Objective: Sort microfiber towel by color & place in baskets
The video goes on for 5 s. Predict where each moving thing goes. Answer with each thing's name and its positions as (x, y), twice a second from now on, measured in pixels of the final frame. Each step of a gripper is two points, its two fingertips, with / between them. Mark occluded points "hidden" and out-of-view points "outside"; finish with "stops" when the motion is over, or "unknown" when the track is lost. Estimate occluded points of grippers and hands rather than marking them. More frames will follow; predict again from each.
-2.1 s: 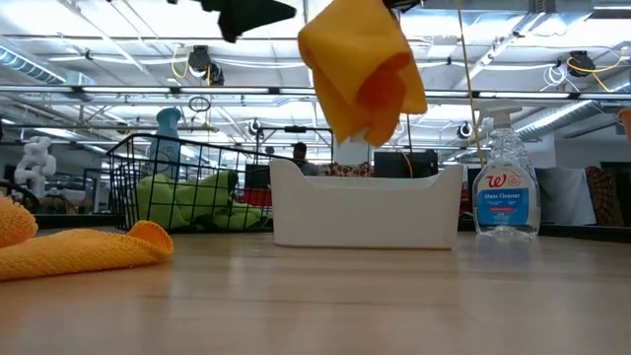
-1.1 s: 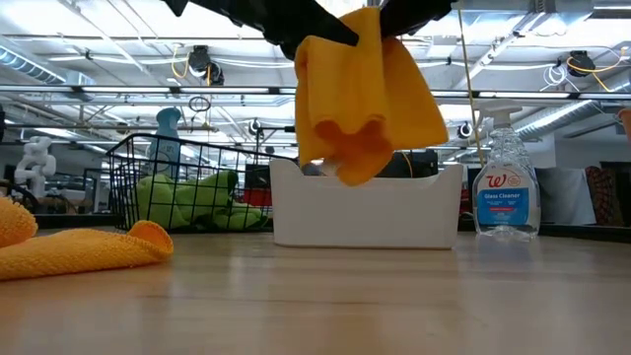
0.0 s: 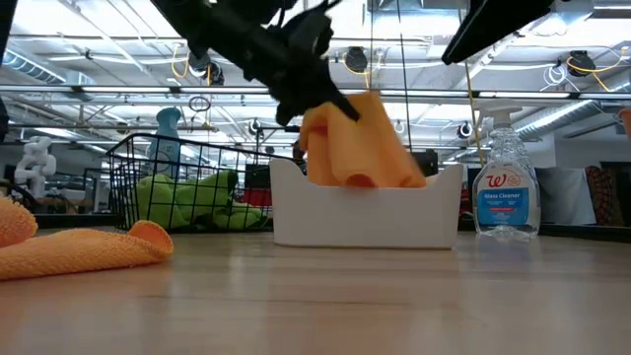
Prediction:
orange microfiber towel with tag: (359, 158) (351, 166) (343, 175) (342, 178) (344, 178) (345, 180) (345, 199) (349, 192) (359, 197) (347, 198) (344, 201)
white plastic bin: (366, 209) (366, 209) (366, 209) (366, 209) (366, 209) (366, 209) (365, 206) (366, 195) (378, 208) (360, 203) (358, 207)
robot's left gripper: (355, 109)/(355, 108) (336, 138)/(341, 135) (338, 128)/(357, 114) (321, 121)/(338, 110) (328, 151)/(335, 148) (339, 133)/(346, 128) (325, 113)/(330, 107) (324, 134)/(330, 131) (322, 147)/(329, 145) (323, 193)/(329, 194) (330, 153)/(336, 152)
robot's right gripper: (450, 62)/(443, 63) (404, 70)/(405, 74) (372, 123)/(372, 123) (367, 189)/(367, 189) (367, 140)/(367, 140) (337, 140)/(337, 140) (344, 207)/(344, 207) (346, 198)/(346, 198) (339, 182)/(339, 182) (360, 162)/(360, 162) (355, 171)/(355, 171)

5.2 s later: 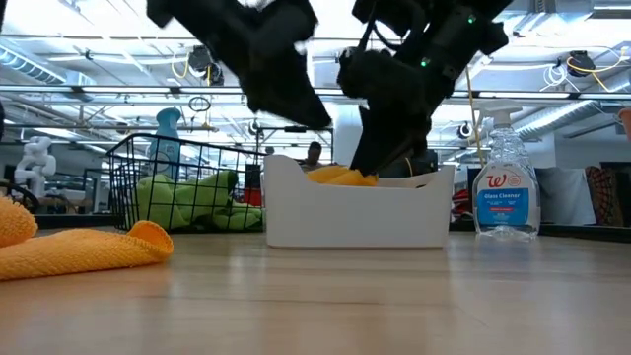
orange microfiber towel: (67, 245) (67, 245) (67, 245) (67, 245) (73, 248) (77, 205) (133, 115) (199, 69) (265, 23) (318, 37) (358, 72)
robot's left gripper: (322, 120)/(327, 115) (247, 83)/(246, 72) (123, 95)/(110, 81) outside outside (11, 191)/(3, 193) outside outside outside outside (269, 43)/(267, 49)
robot's right gripper: (347, 184)/(347, 184) (352, 208)/(352, 208) (344, 191)/(344, 191) (329, 131)/(330, 131) (349, 110)/(349, 110) (351, 70)/(351, 70) (276, 20)/(282, 28) outside outside/(291, 15) (308, 27)/(309, 28) (365, 79)/(365, 80)

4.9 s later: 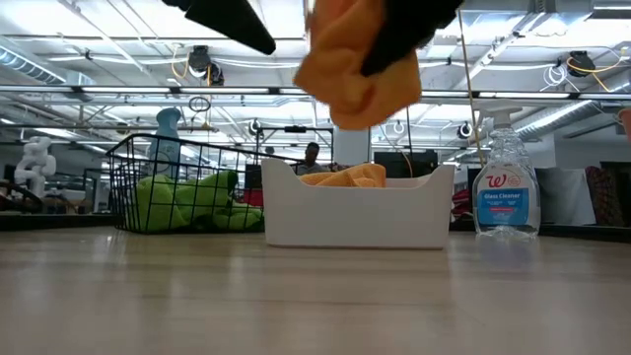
orange microfiber towel: (359, 61) (353, 118) (347, 158) (347, 156) (348, 151) (349, 154) (350, 156) (351, 171) (355, 185) (351, 173) (352, 170)
robot's left gripper: (273, 35)/(271, 39) (261, 65)/(260, 75) (248, 30)/(244, 32) (242, 24)/(238, 25) (233, 29)/(228, 30) (235, 26)/(230, 27) (235, 27)/(230, 28) (236, 23)/(231, 23) (236, 23)/(231, 23) (229, 16)/(223, 15) (227, 13)/(221, 12)
robot's right gripper: (364, 70)/(364, 70) (352, 149)/(352, 149) (352, 205)/(353, 204) (352, 191)/(353, 188) (378, 158)/(376, 159) (387, 122)/(379, 127) (377, 99)/(372, 104) (348, 163)/(348, 163) (351, 215)/(351, 215) (343, 165)/(343, 165) (359, 121)/(358, 121)

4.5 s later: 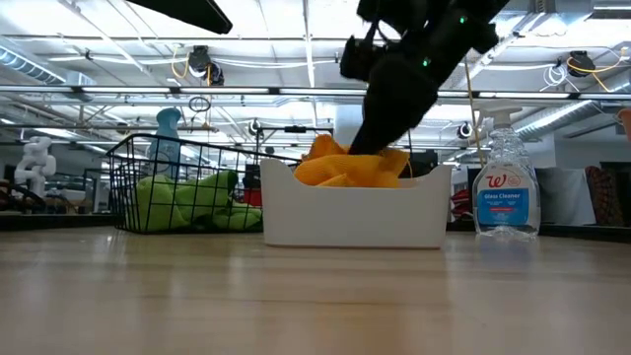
orange microfiber towel: (351, 173) (352, 170) (353, 171) (359, 181) (355, 184) (350, 186) (347, 185) (349, 176) (351, 166) stops
robot's left gripper: (229, 16)/(223, 15) (227, 13)/(221, 12) (228, 12)/(221, 10) (223, 7)/(215, 4) (223, 7)/(215, 4) (226, 2)/outside (226, 1)/outside outside outside (268, 42)/(268, 42) (208, 58)/(208, 57)
robot's right gripper: (343, 165)/(343, 165) (359, 121)/(358, 121) (328, 168)/(328, 168) (332, 206)/(332, 206) (350, 108)/(350, 108) (356, 195)/(357, 195) (353, 211)/(353, 211) (375, 93)/(375, 93) (464, 8)/(464, 8) (484, 68)/(484, 68) (496, 79)/(496, 79)

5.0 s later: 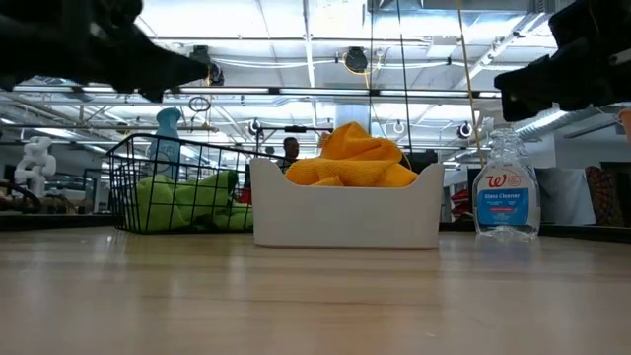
robot's left gripper: (208, 58)/(208, 57) (174, 58)/(173, 58) (161, 41)/(160, 41) (148, 48)/(147, 47) (139, 52)/(138, 52) (138, 54)/(137, 53) (136, 53)/(136, 53) (146, 60)/(146, 60) (150, 66)/(150, 66) stops
robot's right gripper: (496, 79)/(496, 79) (500, 102)/(500, 102) (502, 111)/(502, 111) (503, 99)/(503, 99) (514, 97)/(514, 97) (516, 84)/(516, 84) (528, 78)/(528, 78) (527, 79)/(527, 79) (517, 84)/(517, 84) stops

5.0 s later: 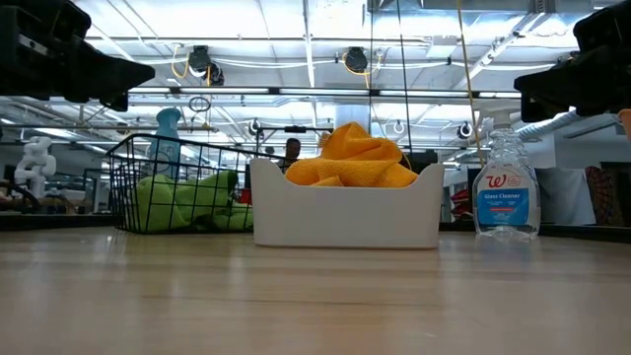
robot's left gripper: (147, 66)/(147, 66) (149, 67)/(149, 67) (157, 75)/(157, 75) stops

